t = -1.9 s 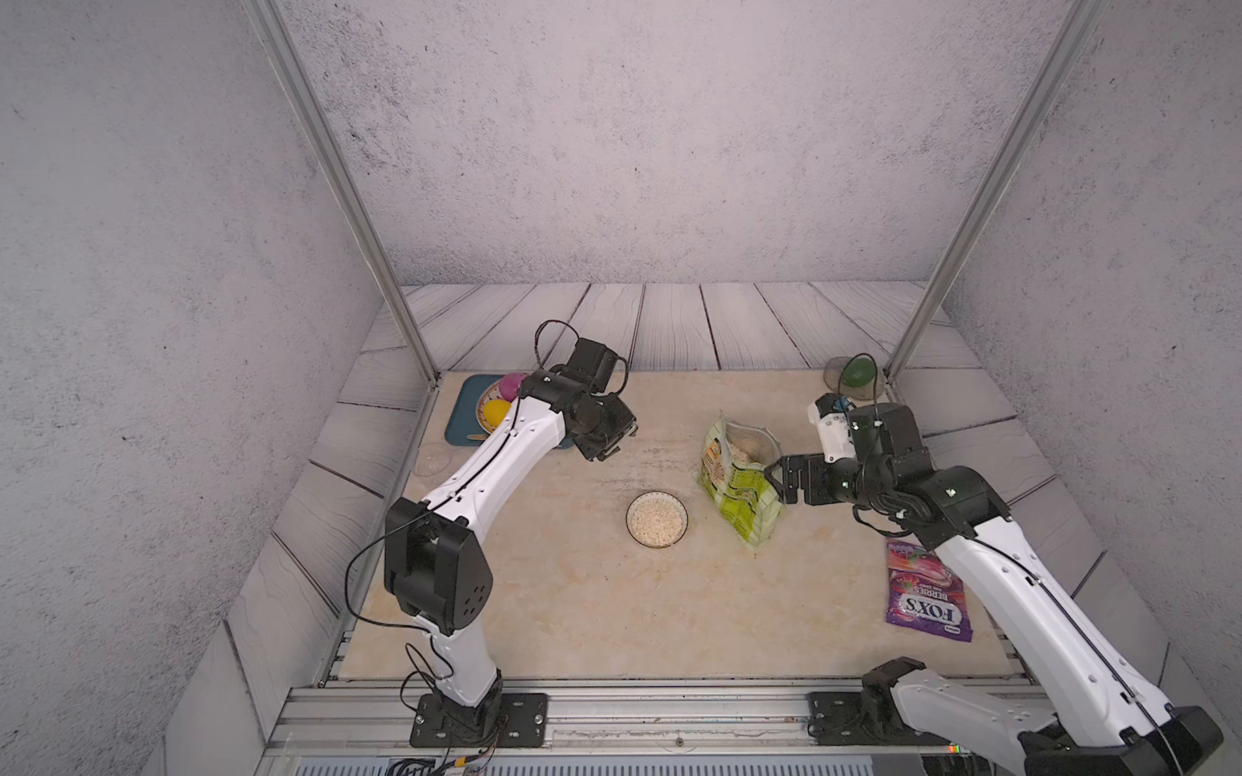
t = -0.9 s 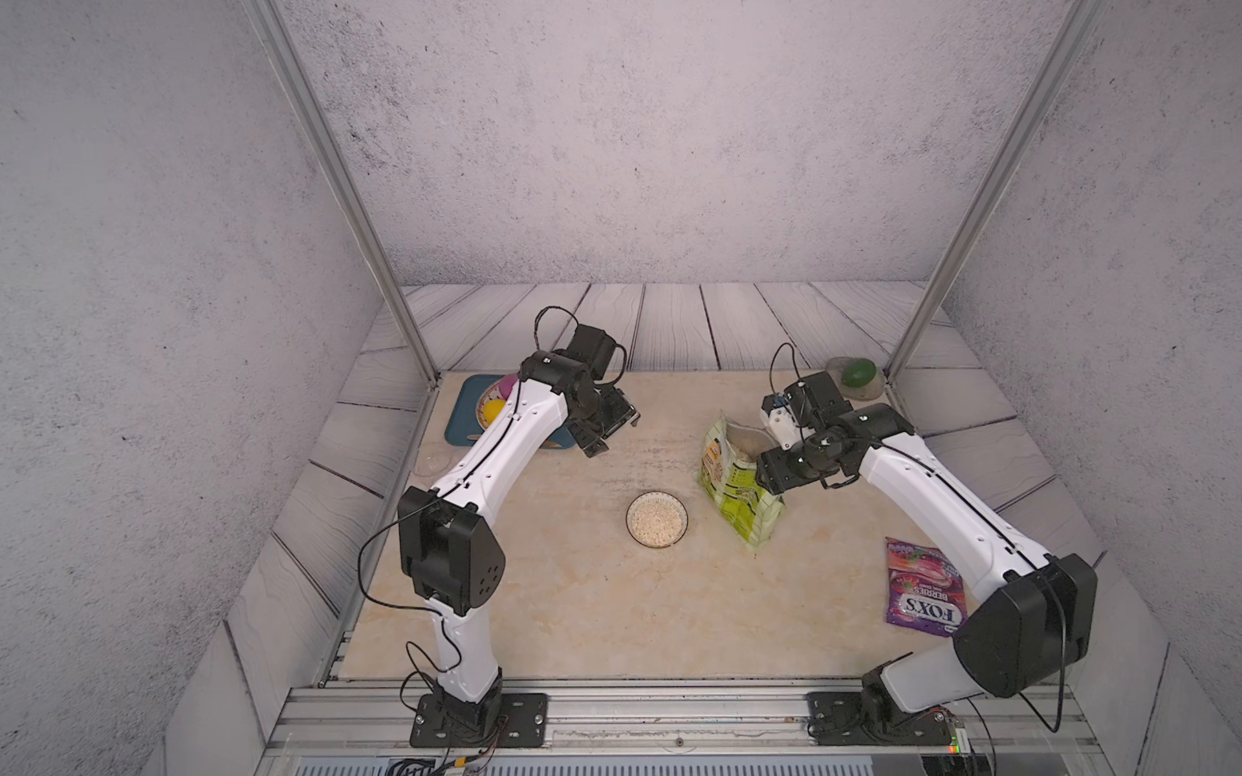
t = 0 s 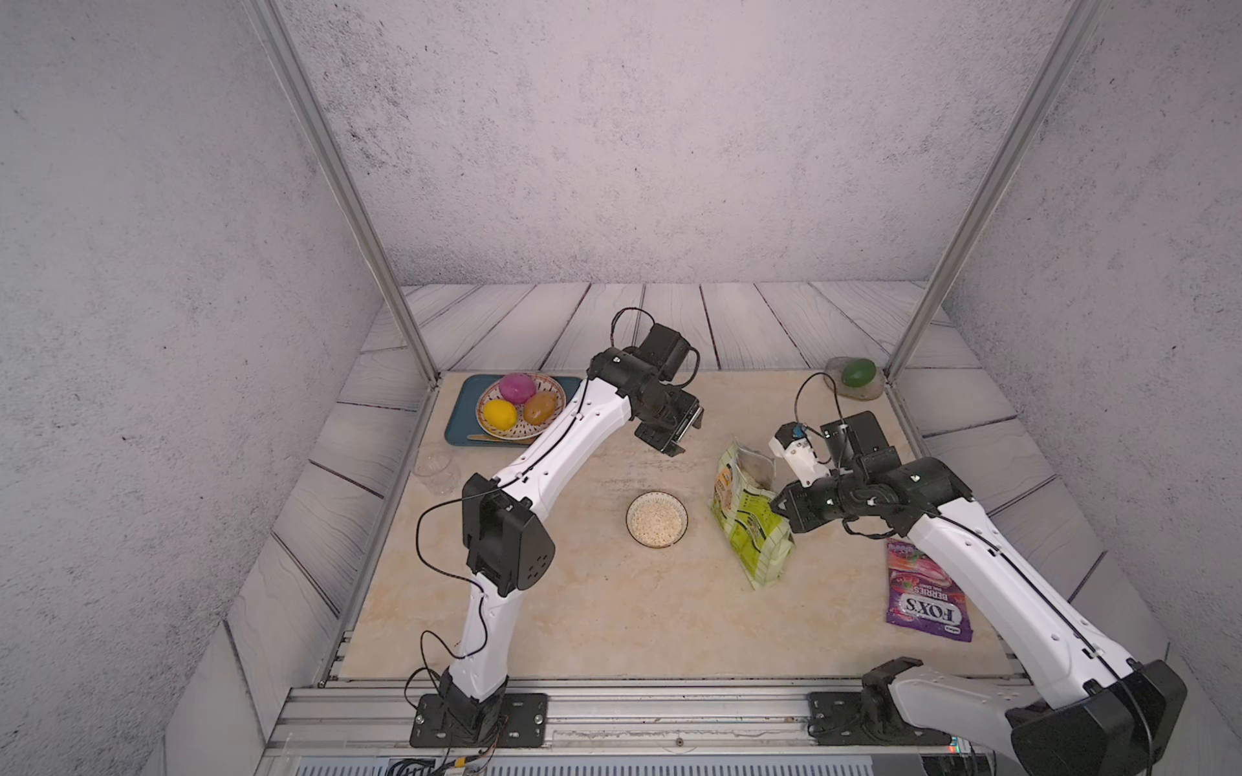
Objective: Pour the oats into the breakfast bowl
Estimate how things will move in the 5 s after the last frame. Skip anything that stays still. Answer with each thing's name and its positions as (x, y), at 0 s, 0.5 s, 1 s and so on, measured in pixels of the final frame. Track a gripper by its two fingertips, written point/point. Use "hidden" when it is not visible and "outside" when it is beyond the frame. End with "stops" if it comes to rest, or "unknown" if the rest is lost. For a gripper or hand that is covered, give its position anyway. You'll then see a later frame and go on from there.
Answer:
robot's left gripper: (683, 450)/(698, 428) (710, 465)/(726, 442) (717, 462)/(732, 441) (730, 462)/(741, 447) (733, 446)/(733, 446) (721, 438)/(721, 438) stops

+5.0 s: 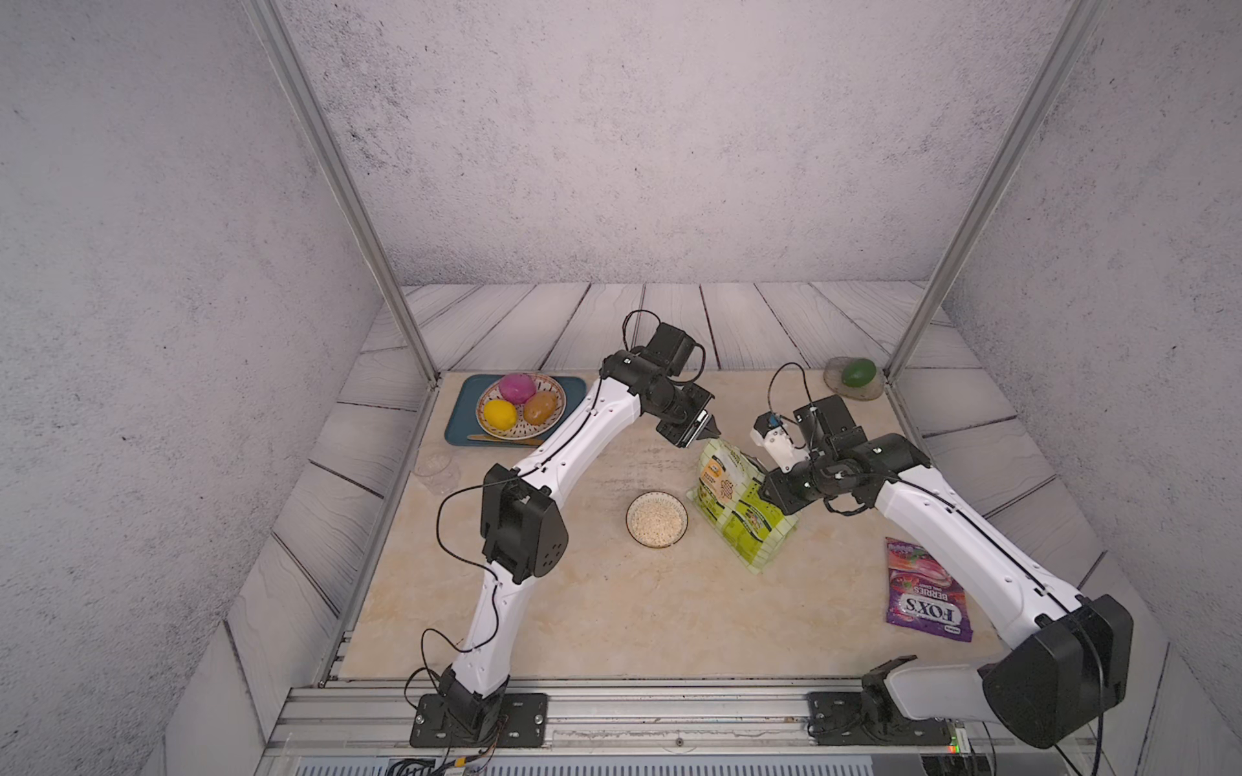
robot's left gripper: (718, 434)/(718, 434) (718, 434)/(718, 433) (721, 433)/(721, 432) (718, 431)/(718, 431) (719, 432)/(720, 431) (713, 436)/(725, 418) (665, 427)/(687, 398) (617, 444)/(648, 418) (571, 447)/(618, 420) (520, 428)/(573, 406) (434, 473)/(484, 447)
robot's right gripper: (761, 491)/(770, 486) (758, 485)/(760, 484) (763, 484)/(769, 481) (754, 470)/(755, 470) (744, 463)/(751, 459) (745, 459)/(745, 459) (733, 455)/(744, 449) (728, 450)/(741, 443) (727, 440)/(728, 440) (754, 411)/(806, 395) (876, 438)/(941, 453)

